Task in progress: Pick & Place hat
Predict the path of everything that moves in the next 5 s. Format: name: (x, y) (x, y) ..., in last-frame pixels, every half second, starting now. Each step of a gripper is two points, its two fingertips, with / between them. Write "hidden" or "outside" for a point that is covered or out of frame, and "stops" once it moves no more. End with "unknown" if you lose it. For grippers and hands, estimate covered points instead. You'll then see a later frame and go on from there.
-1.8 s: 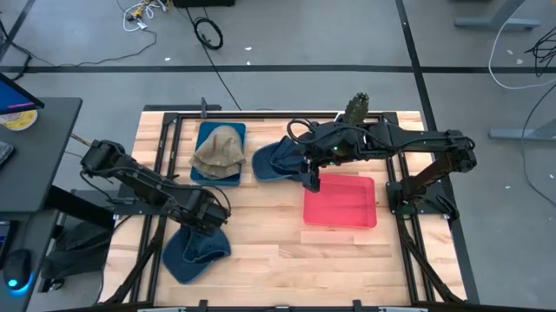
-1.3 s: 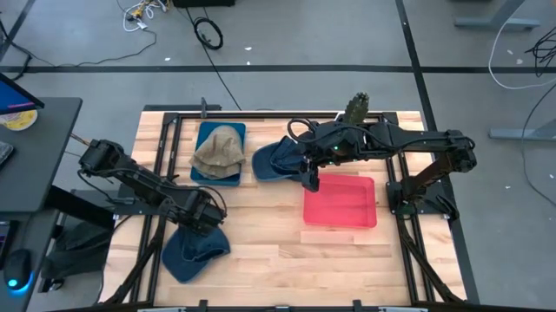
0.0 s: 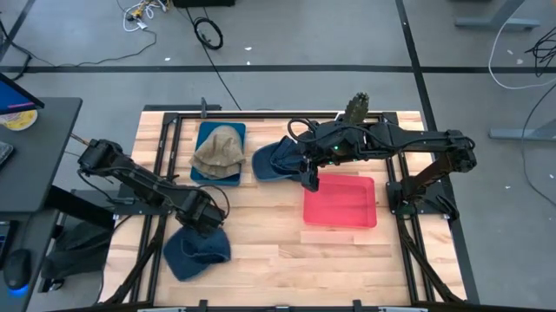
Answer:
blue denim cap: (196, 251) (224, 212) (245, 189) (260, 187) (274, 189) (280, 189) (280, 188) (275, 185) (270, 180) (272, 174) (271, 166)
robot's left gripper: (187, 223)/(188, 224) (206, 194)/(207, 194) (228, 170)/(228, 170) (248, 164)/(249, 165) (258, 151)/(258, 152) (257, 151)/(257, 152) (260, 148)/(260, 149) (253, 144)/(253, 145) (254, 145)/(254, 146) (256, 141)/(256, 142) (256, 124)/(259, 135)
robot's right gripper: (286, 165)/(288, 154) (288, 166)/(289, 155) (295, 166)/(297, 156) (312, 169)/(314, 159) (337, 153)/(339, 145) (332, 145)/(331, 136) (317, 164)/(310, 150) (332, 179)/(318, 165) (322, 160)/(312, 147) (315, 168)/(302, 156) (310, 160)/(309, 159)

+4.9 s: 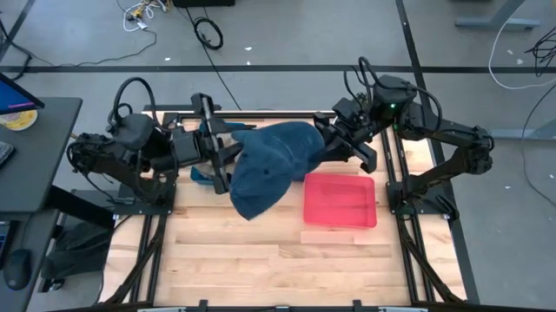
blue denim cap: (271, 166) (273, 163) (294, 149) (314, 136) (334, 144) (349, 159) (349, 177) (344, 194) (340, 202) (337, 194) (338, 187)
robot's left gripper: (256, 126)/(259, 135) (257, 121)/(262, 145) (253, 110)/(262, 140) (244, 102)/(256, 125) (245, 109)/(253, 127) (257, 114)/(268, 132) (267, 119)/(278, 136) (268, 123)/(279, 140) stops
robot's right gripper: (310, 160)/(308, 159) (310, 156)/(310, 156) (333, 151)/(333, 150) (353, 140)/(353, 140) (367, 141)/(367, 140) (372, 155)/(372, 155) (364, 179)/(364, 179) (359, 194)/(359, 194) (359, 196)/(359, 196) (352, 188)/(352, 188) (352, 186)/(352, 186)

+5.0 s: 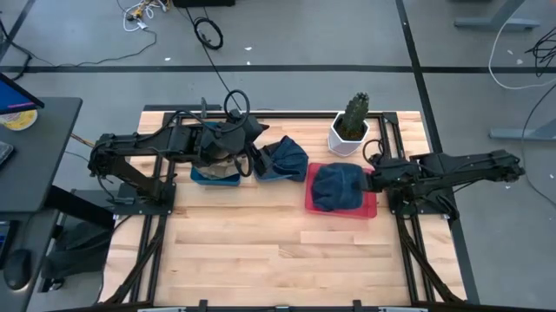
blue denim cap: (338, 187) (340, 192) (342, 194) stops
robot's left gripper: (269, 127)/(280, 143) (269, 127)/(280, 143) (269, 127)/(280, 143) (269, 127)/(280, 143) (269, 127)/(280, 143) (269, 127)/(280, 143) (268, 128)/(279, 144) (265, 144)/(270, 163) (271, 165)/(269, 182) (274, 166)/(274, 182) (274, 169)/(276, 184)
robot's right gripper: (352, 186)/(352, 186) (354, 192)/(354, 192) (356, 194)/(357, 194) (356, 196)/(363, 196) (357, 196)/(368, 196) (366, 192)/(375, 192) (356, 190)/(358, 190) (337, 179)/(337, 179) (335, 176)/(335, 176) (337, 182)/(337, 182) (338, 185)/(339, 185)

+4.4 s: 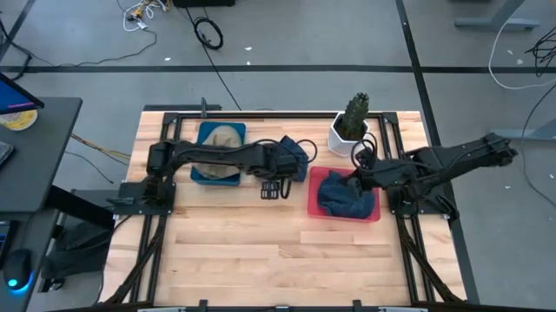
blue denim cap: (281, 160) (281, 160) (281, 160) (281, 161) (280, 157) (279, 153) (279, 125) (279, 91) (283, 81) (287, 83) (288, 84)
robot's left gripper: (274, 166)/(274, 182) (274, 168)/(276, 183) (261, 174)/(263, 189) (264, 173)/(266, 187) (265, 178)/(265, 180) (263, 173)/(263, 173) (258, 143)/(259, 143) (272, 125)/(273, 125) (285, 118)/(286, 118) (291, 124)/(291, 125) (290, 124)/(290, 125)
robot's right gripper: (337, 181)/(337, 181) (338, 185)/(339, 185) (338, 184)/(338, 184) (337, 183)/(337, 183) (336, 180)/(337, 180) (337, 179)/(337, 179) (340, 171)/(340, 171) (333, 163)/(334, 163) (333, 139)/(332, 140) (329, 126)/(321, 127) (323, 120)/(311, 121)

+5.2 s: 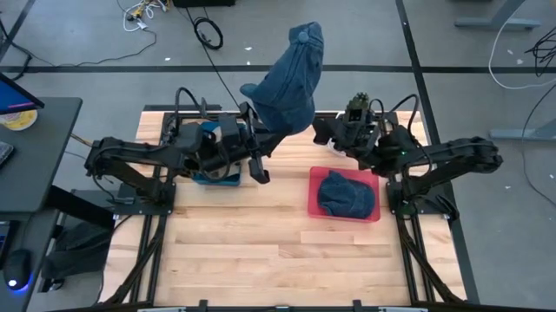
blue denim cap: (288, 84) (287, 88) (286, 93) (292, 87) (310, 101) (334, 151) (354, 177) (354, 189) (346, 198) (343, 198) (339, 192)
robot's left gripper: (291, 125)/(291, 126) (299, 131)/(299, 132) (299, 129)/(300, 132) (301, 136)/(306, 149) (284, 130)/(291, 144) (276, 124)/(283, 137) stops
robot's right gripper: (325, 116)/(312, 117) (321, 113)/(309, 112) (318, 112)/(315, 111) (325, 104)/(325, 104) (343, 115)/(343, 115) (361, 150)/(361, 150) (373, 174)/(373, 174) (377, 177)/(377, 177) (357, 189)/(358, 189) (354, 191)/(354, 191) (352, 187)/(352, 187)

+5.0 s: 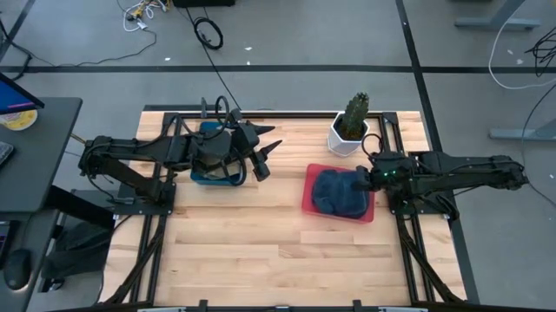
robot's left gripper: (275, 127)/(281, 140) (275, 128)/(281, 140) (275, 128)/(281, 140) (275, 128)/(281, 140) (275, 128)/(281, 140) (274, 128)/(281, 140) (274, 129)/(280, 141) (276, 131)/(282, 143) (278, 135)/(284, 147) (289, 152)/(291, 156) (249, 144)/(249, 144)
robot's right gripper: (352, 187)/(352, 187) (348, 182)/(348, 182) (345, 180)/(345, 180) (342, 184)/(342, 184) (346, 187)/(349, 189) (346, 188)/(356, 193) (354, 186)/(364, 191) (353, 186)/(361, 189) (360, 183)/(361, 183) (368, 177)/(368, 177) (369, 181)/(369, 181)

